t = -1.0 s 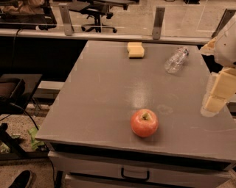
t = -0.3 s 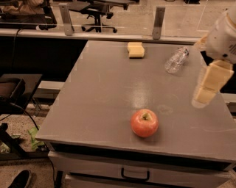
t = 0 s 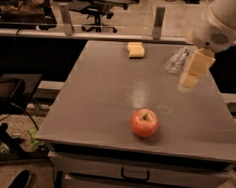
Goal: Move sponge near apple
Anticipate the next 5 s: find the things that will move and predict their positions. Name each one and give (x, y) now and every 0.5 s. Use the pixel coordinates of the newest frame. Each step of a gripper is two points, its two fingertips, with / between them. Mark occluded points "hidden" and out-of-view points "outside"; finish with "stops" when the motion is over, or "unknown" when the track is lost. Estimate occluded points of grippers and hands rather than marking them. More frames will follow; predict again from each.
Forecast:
robot gripper: (183, 90)/(187, 40) (165, 72)/(174, 39) (149, 60)/(161, 37) (143, 58)/(153, 38) (138, 58)/(147, 39) (133, 58)/(141, 40) (128, 59)/(136, 42) (128, 60)/(134, 45) (131, 59)/(135, 51) (134, 58)/(138, 49) (137, 56)/(140, 47)

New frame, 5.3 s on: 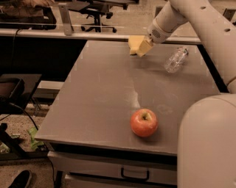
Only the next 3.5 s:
yellow sponge: (137, 45) (137, 53) (137, 62) (144, 75) (149, 88) (150, 96) (151, 101) (153, 107)
robot gripper: (139, 55)/(142, 46) (142, 64)/(145, 54) (145, 73)/(147, 62) (154, 87)/(153, 74) (162, 100)/(158, 86) (165, 108)/(159, 93) (167, 113)/(160, 97) (169, 118)/(162, 98)

